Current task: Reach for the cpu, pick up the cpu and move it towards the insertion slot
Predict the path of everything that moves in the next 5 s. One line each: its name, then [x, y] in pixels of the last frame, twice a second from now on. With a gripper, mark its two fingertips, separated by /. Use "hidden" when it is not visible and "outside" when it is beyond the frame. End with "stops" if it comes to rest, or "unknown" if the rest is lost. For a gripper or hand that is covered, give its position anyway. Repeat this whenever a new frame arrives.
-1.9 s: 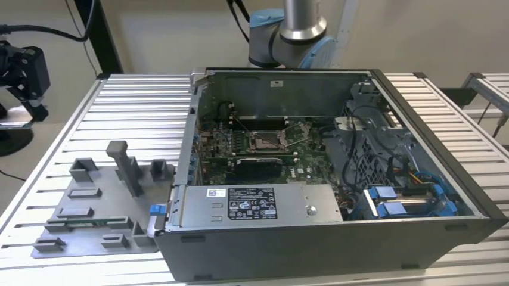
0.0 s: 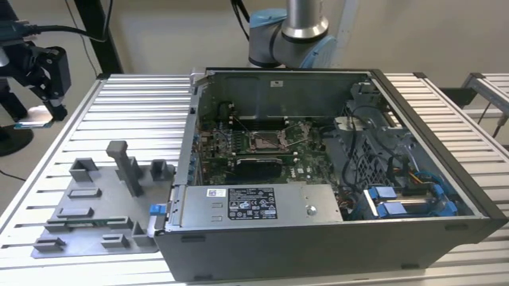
square CPU chip: [37, 117] [39, 117] [43, 117] [48, 117] [53, 116] [58, 116] [63, 116] [68, 116] [74, 116] [79, 115] [84, 115]
gripper: [46, 119]/[46, 119] [48, 119]/[48, 119] [49, 119]/[49, 119] [52, 119]/[52, 119] [58, 119]/[58, 119] [64, 119]/[64, 119] [70, 119]/[70, 119] [76, 119]/[76, 119] [81, 119]/[81, 119] [87, 119]/[87, 119] [92, 119]/[92, 119]

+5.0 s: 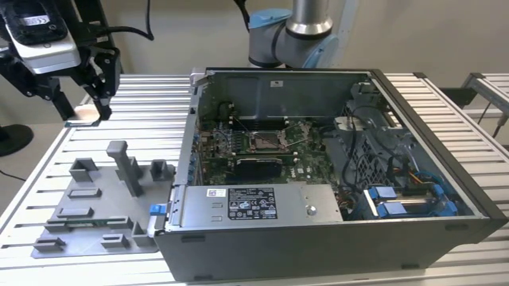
square CPU chip: [84, 115] [90, 115] [95, 115] [100, 115] [105, 115] [109, 115] [114, 114] [118, 114] [123, 114] [127, 114] [131, 114]
gripper: [92, 119]/[92, 119] [98, 119]/[98, 119] [103, 119]/[103, 119] [108, 119]/[108, 119] [112, 119]/[112, 119] [117, 119]/[117, 119] [122, 119]/[122, 119] [126, 119]/[126, 119] [130, 119]/[130, 119] [134, 119]/[134, 119] [138, 119]/[138, 119]

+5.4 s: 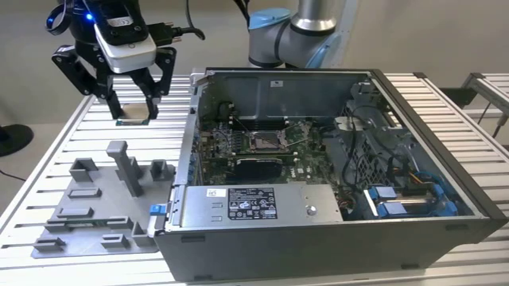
square CPU chip: [134, 114] [138, 114] [143, 114] [150, 114] [155, 114] [160, 114] [165, 113] [171, 113] [177, 113] [182, 113] [186, 113]
gripper: [142, 119]/[142, 119] [147, 119]/[147, 119] [152, 119]/[152, 119] [157, 119]/[157, 119] [162, 119]/[162, 119] [167, 119]/[167, 119] [172, 119]/[172, 119] [177, 119]/[177, 119] [183, 119]/[183, 119] [187, 119]/[187, 119] [192, 119]/[192, 119]

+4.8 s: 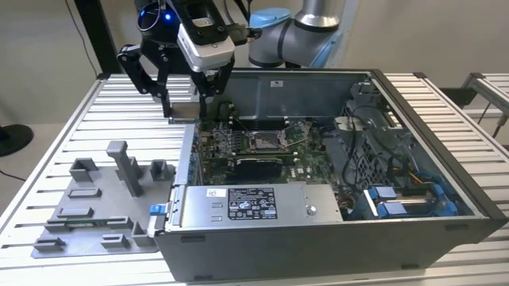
square CPU chip: [185, 113] [189, 113] [194, 113] [199, 112] [204, 112] [208, 112] [212, 112] [219, 112] [224, 112] [228, 112] [232, 112]
gripper: [190, 119]/[190, 119] [195, 119]/[195, 119] [200, 119]/[200, 119] [205, 119]/[205, 119] [209, 119]/[209, 119] [214, 119]/[214, 119] [219, 119]/[219, 119] [223, 119]/[223, 119] [228, 119]/[228, 119] [232, 119]/[232, 119] [236, 119]/[236, 119]

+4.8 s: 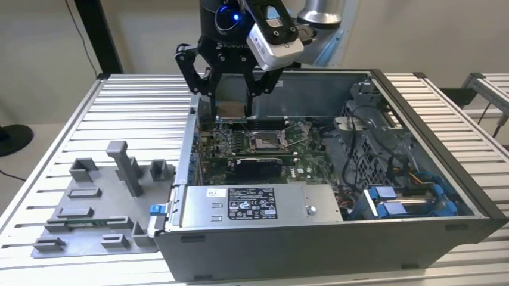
square CPU chip: [231, 112] [234, 112] [240, 111] [252, 111] [263, 111] [274, 110] [286, 110] [296, 110] [303, 109] [301, 107] [298, 105]
gripper: [234, 119]/[234, 119] [238, 119]/[238, 119] [244, 119]/[244, 119] [254, 119]/[254, 119] [265, 119]/[265, 119] [275, 119]/[275, 119] [286, 119]/[286, 119] [297, 119]/[297, 119] [304, 119]/[304, 119] stops

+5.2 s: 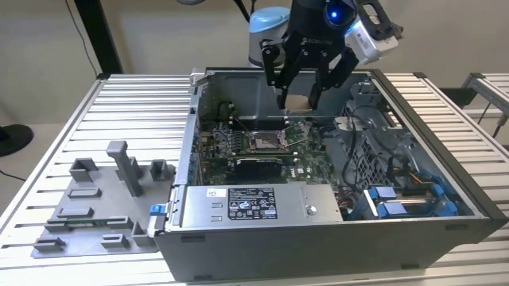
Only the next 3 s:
square CPU chip: [297, 104] [292, 97] [288, 90] [284, 86] [281, 81] [277, 77] [275, 74]
gripper: [300, 115]/[300, 115] [294, 107]/[294, 107] [290, 99]/[290, 99] [285, 92]/[285, 92] [281, 87]/[281, 87] [278, 82]/[278, 82] [277, 79]/[277, 79]

